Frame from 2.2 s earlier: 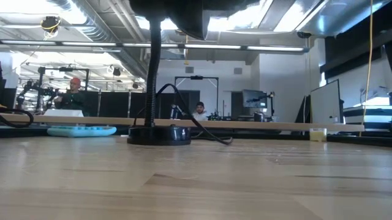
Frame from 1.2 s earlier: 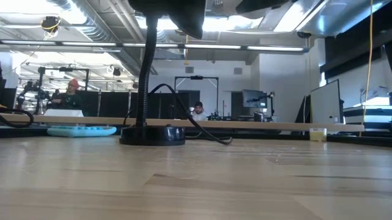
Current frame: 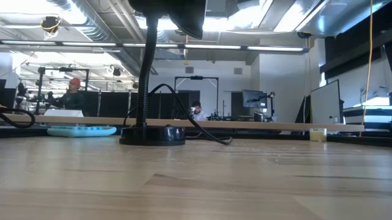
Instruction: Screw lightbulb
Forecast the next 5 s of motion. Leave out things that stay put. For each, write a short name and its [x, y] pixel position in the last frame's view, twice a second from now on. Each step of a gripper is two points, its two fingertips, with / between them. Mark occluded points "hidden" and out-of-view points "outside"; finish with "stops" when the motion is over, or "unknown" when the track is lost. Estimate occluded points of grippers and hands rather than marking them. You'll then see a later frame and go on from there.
robot's left gripper: outside outside outside outside outside outside outside outside outside outside [159, 2]/outside

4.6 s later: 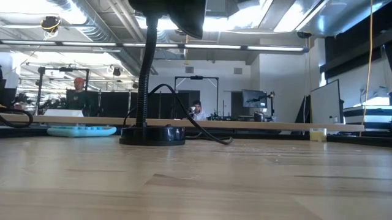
black gooseneck desk lamp: [159, 70] [161, 71] [160, 71] [160, 71] [159, 71] [157, 71] [156, 71] [157, 72] [160, 71] [167, 69] [166, 71]
white lightbulb: hidden [249, 2] [249, 3] [249, 4] [249, 6] [243, 5] [227, 8] [209, 8] [199, 1] [186, 5] [185, 8]
robot's left gripper: outside outside outside outside [161, 2]/outside [154, 17]/[147, 11] [150, 20]/[137, 20] [152, 20]/[140, 20] [153, 20]/[141, 23] [155, 19]/[141, 23] [154, 23]/[136, 28]
robot's right gripper: outside outside outside [253, 3]/[252, 0] [255, 5]/[254, 3] [251, 11]/[249, 12] [232, 5]/[232, 5] [198, 14]/[202, 9] outside outside outside

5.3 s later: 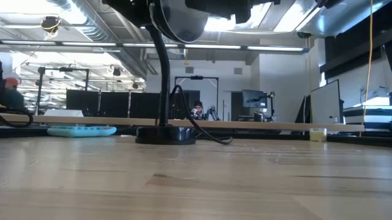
black gooseneck desk lamp: [169, 71] [168, 71] [169, 71] [165, 71] [165, 71] [165, 71] [162, 71] [160, 71] [162, 71] [167, 72] [167, 72]
white lightbulb: [183, 6] [182, 8] [182, 9] [179, 10] [179, 9] [181, 9] [182, 11] [180, 11] [185, 9] [206, 7] [236, 4]
robot's left gripper: [157, 23]/[140, 28] [157, 23]/[140, 28] [161, 21]/[147, 24] [157, 22]/[142, 24] [158, 22]/[143, 23] [158, 21]/[143, 21] [159, 21]/[145, 20] [157, 21]/[144, 20] [158, 20]/[145, 19] [163, 19]/[151, 20] [159, 1]/outside
robot's right gripper: [188, 2]/outside [183, 12]/[192, 5] [171, 10]/[182, 5] [169, 17]/[177, 6] [170, 21]/outside [171, 24]/[176, 5] [174, 29]/[180, 11] [168, 17]/[177, 10] [167, 7]/[177, 16] [192, 12]/[199, 12] [225, 6]/[230, 3]

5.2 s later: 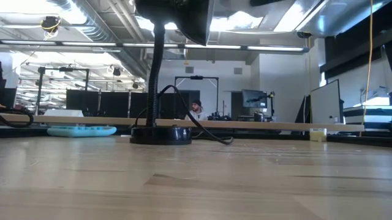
white lightbulb: [248, 2] hidden hidden hidden hidden hidden hidden hidden [246, 117] [252, 131] [230, 131]
robot's left gripper: outside outside outside outside outside outside outside outside outside outside [185, 29]/[192, 3]
robot's right gripper: [248, 3]/[249, 3] outside/[295, 6] outside/[270, 6] outside outside outside outside outside outside [272, 2]/[274, 24] [253, 55]/[263, 68]

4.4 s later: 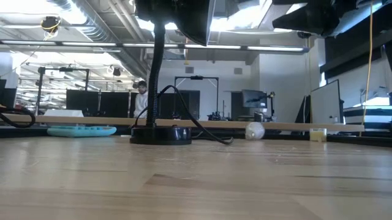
white lightbulb: [255, 131] [232, 131] [224, 131] [234, 130] [246, 131] [231, 130] [234, 131] [235, 131] [231, 131] [228, 131] [233, 131]
robot's left gripper: outside [191, 23]/outside [134, 36]/[140, 26] [138, 61]/[143, 56] [155, 61]/[158, 57] [162, 52]/[164, 50] [172, 54]/[173, 52] [172, 51]/[172, 49] [170, 56]/[170, 48] [155, 66]/[155, 57] [149, 70]/[149, 61]
robot's right gripper: outside/[273, 24] [255, 43]/[265, 58] [229, 74]/[234, 84] [190, 94]/[197, 103] [169, 109]/[179, 115] [165, 124]/[176, 128] [165, 126]/[177, 130] [168, 129]/[176, 131] [169, 121]/[178, 124] [200, 104]/[206, 105] [242, 75]/[249, 77]

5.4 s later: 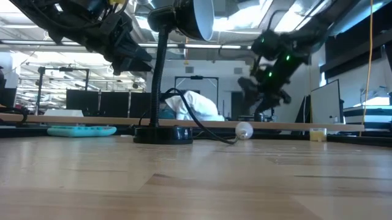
white lightbulb: [244, 131] [235, 130] [228, 131] [232, 127] [235, 100] [233, 53] [236, 1] hidden hidden hidden hidden
robot's left gripper: [150, 69]/[150, 60] [150, 69]/[150, 60] [150, 69]/[150, 60] [150, 70]/[150, 60] [131, 62]/[128, 49] [128, 55]/[121, 30] outside outside outside outside outside
robot's right gripper: [241, 107]/[253, 110] [236, 125]/[251, 127] [228, 131]/[241, 131] [236, 135]/[240, 134] [251, 110]/[254, 110] [254, 68]/[254, 72] outside outside outside outside outside

